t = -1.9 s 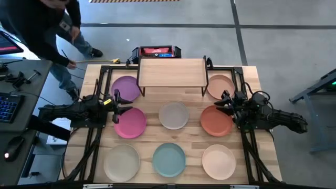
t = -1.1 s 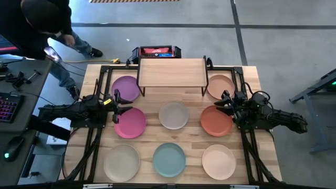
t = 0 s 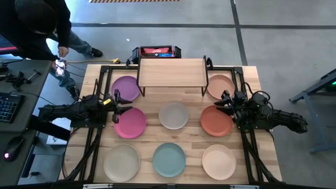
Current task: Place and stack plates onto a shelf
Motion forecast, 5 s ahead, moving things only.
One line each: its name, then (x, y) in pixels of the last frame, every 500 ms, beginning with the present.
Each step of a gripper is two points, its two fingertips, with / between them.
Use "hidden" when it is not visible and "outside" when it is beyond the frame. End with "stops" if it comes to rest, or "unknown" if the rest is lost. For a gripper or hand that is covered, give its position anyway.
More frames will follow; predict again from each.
robot's left gripper: (133, 103)/(133, 107) (130, 96)/(130, 98) (126, 90)/(125, 92) (119, 82)/(118, 85) (122, 81)/(123, 84) (125, 88)/(127, 91) (126, 93)/(128, 96) (125, 96)/(126, 99) (122, 98)/(124, 102) (119, 88)/(122, 90) (120, 66)/(124, 67)
robot's right gripper: (216, 108)/(214, 104) (216, 107)/(214, 104) (216, 106)/(214, 103) (222, 103)/(220, 100) (236, 94)/(234, 90) (223, 93)/(222, 89) (215, 95)/(214, 91) (210, 96)/(210, 92) (208, 94)/(208, 91) stops

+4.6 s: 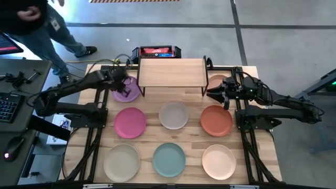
robot's left gripper: (119, 84)/(122, 86) (120, 63)/(124, 64) (119, 62)/(123, 64) (121, 68)/(124, 69) (120, 71)/(123, 72) (120, 73)/(122, 76) (118, 77)/(121, 79) stops

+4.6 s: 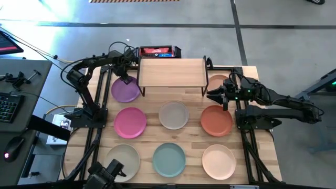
purple plate: (125, 89) (125, 89) (126, 88) (128, 88) (126, 86) (123, 83) (123, 84) (122, 87) (122, 87) (122, 85) (121, 81)
robot's left gripper: (119, 76)/(122, 79) (120, 78)/(122, 80) (121, 78)/(122, 79) (120, 79)/(120, 79) (116, 75)/(116, 75) (111, 73)/(111, 73) (111, 72)/(111, 72) (107, 76)/(107, 76) (111, 79)/(111, 79) (111, 78)/(111, 78) (106, 74)/(106, 74)

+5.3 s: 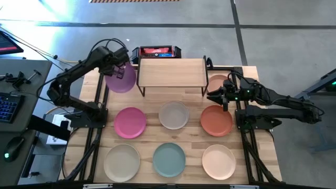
purple plate: (120, 77) (119, 72) (119, 60) (136, 58) (153, 55) (158, 62) (157, 67) (157, 68) stops
robot's left gripper: (106, 72)/(106, 72) (102, 70)/(102, 70) (101, 59)/(101, 59) (116, 49)/(116, 49) (135, 52)/(135, 52) (143, 59)/(143, 59) (142, 64)/(142, 64) (142, 65)/(142, 65) (142, 64)/(144, 65) (146, 68)/(147, 68) (142, 73)/(143, 74)

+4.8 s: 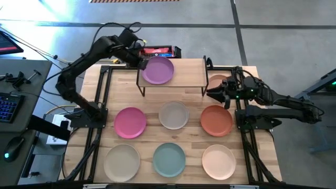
terracotta orange plate: (216, 121) (216, 121) (216, 121) (216, 121) (216, 121) (216, 121) (216, 121) (216, 122) (213, 120) (200, 107) (185, 79)
robot's left gripper: (145, 68)/(146, 68) (138, 83)/(139, 84) (131, 94)/(132, 95) (126, 100)/(127, 102) (123, 103)/(124, 104) (123, 101)/(124, 103) (123, 101)/(124, 103) (123, 101)/(124, 103) (123, 101)/(124, 103) (123, 101)/(124, 103) (124, 97)/(124, 99)
robot's right gripper: (206, 94)/(206, 91) (203, 110)/(203, 109) (194, 130)/(195, 130) (192, 137)/(194, 134) (202, 132)/(205, 129) (203, 132)/(205, 129) (204, 131)/(207, 129) (208, 132)/(208, 132) (205, 131)/(205, 131) (193, 120)/(193, 120) (183, 94)/(183, 94)

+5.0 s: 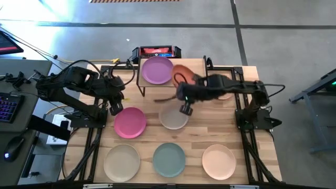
terracotta orange plate: (185, 79) (166, 62) (158, 62) (155, 65) (157, 64) stops
robot's left gripper: (124, 97)/(124, 99) (125, 94)/(126, 95) (127, 92)/(128, 94) (127, 90)/(128, 91) (128, 90)/(129, 91) (128, 91)/(129, 92) (128, 93)/(129, 94) (128, 94)/(129, 95) (133, 99)/(134, 101) (130, 114)/(131, 115) (130, 129)/(130, 131)
robot's right gripper: (183, 94)/(183, 94) (170, 75)/(170, 75) (165, 76)/(165, 76) (166, 76)/(166, 76) (167, 76)/(167, 76) (169, 74)/(168, 73) (169, 75)/(168, 72) (171, 74)/(170, 71) (179, 81)/(179, 78) (185, 101)/(186, 99) (186, 115)/(187, 113)

